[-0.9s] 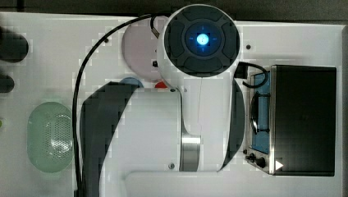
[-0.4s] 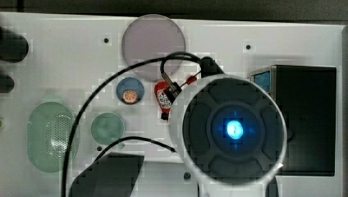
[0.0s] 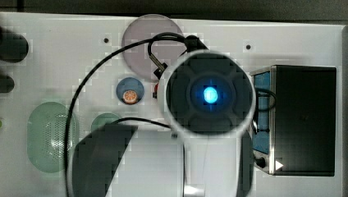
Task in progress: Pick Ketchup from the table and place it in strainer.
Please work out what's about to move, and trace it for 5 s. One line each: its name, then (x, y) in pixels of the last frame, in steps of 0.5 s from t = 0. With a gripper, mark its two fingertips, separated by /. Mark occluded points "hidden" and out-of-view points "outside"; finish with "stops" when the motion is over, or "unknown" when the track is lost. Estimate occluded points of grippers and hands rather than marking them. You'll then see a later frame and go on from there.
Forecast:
red ketchup bottle: (164, 100) hidden hidden (164, 100) (166, 98) (166, 97) (167, 94) (155, 93) (143, 92) (99, 106) (62, 124)
gripper: (196, 109)/(169, 81) (189, 106)/(163, 93) (181, 99)/(155, 97) (179, 101)/(155, 103) (178, 112)/(157, 114) (177, 109)/(156, 112) (175, 108)/(159, 110) (175, 110)/(158, 113) (157, 104)/(135, 107) (100, 121)/(77, 122) (55, 140)/(34, 139)

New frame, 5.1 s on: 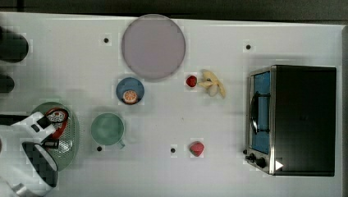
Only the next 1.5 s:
gripper: (52, 142)/(31, 142) (62, 140)/(35, 137) (78, 135)/(52, 128) (113, 119)/(85, 102)

